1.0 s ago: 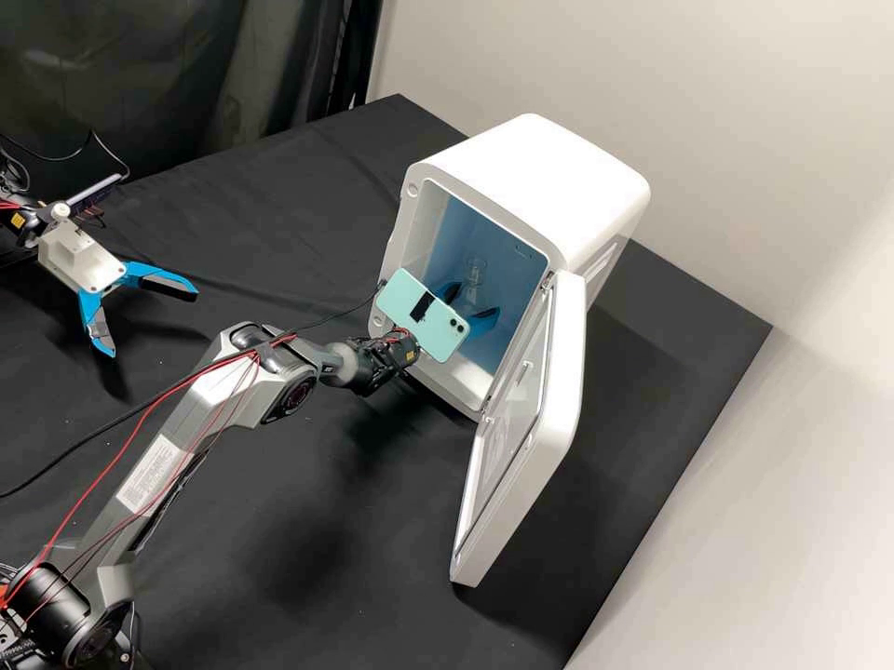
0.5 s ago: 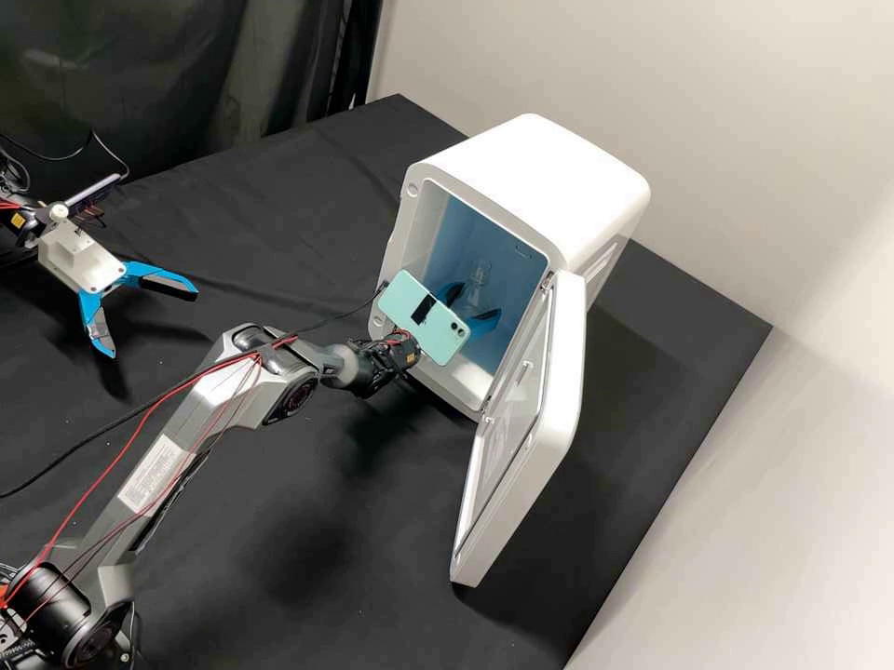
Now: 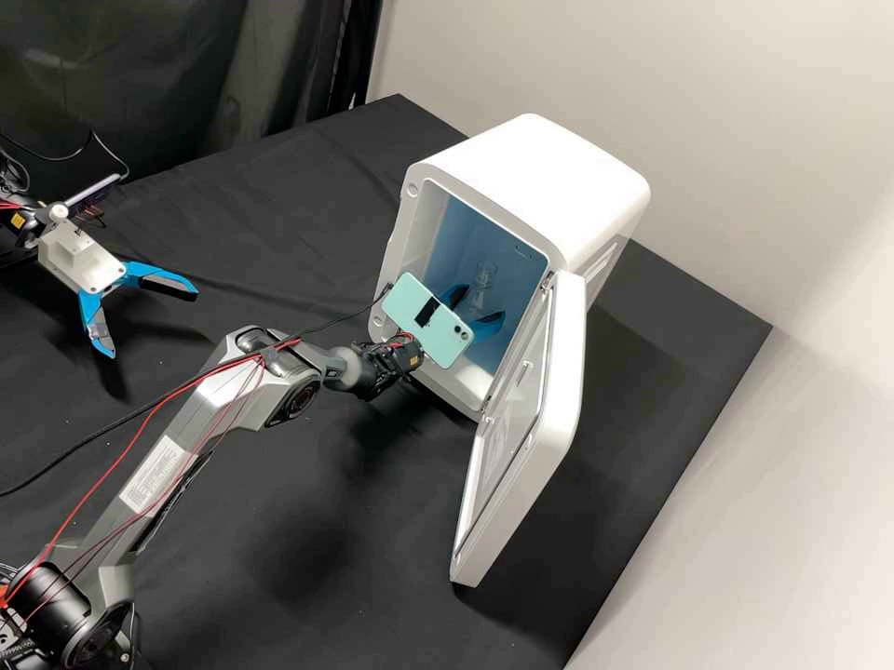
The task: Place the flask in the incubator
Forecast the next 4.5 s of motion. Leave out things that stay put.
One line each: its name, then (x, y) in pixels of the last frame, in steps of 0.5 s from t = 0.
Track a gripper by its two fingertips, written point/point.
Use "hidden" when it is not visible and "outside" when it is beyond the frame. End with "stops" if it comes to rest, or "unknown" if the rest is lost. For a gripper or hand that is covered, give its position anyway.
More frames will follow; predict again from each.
clear glass flask: (475, 300) (486, 312) (496, 319) stops
robot's left gripper: (110, 350)/(191, 291) (110, 351)/(191, 291) (110, 351)/(192, 291) (110, 351)/(192, 291) (110, 351)/(192, 291) (110, 351)/(192, 291) (110, 351)/(192, 291) (110, 351)/(192, 291) (110, 351)/(192, 291) (137, 323)/(203, 256)
robot's right gripper: (480, 328) (500, 346) (498, 351) (492, 360) (479, 351) (482, 354) (483, 354) (479, 347) (471, 334) (439, 346)

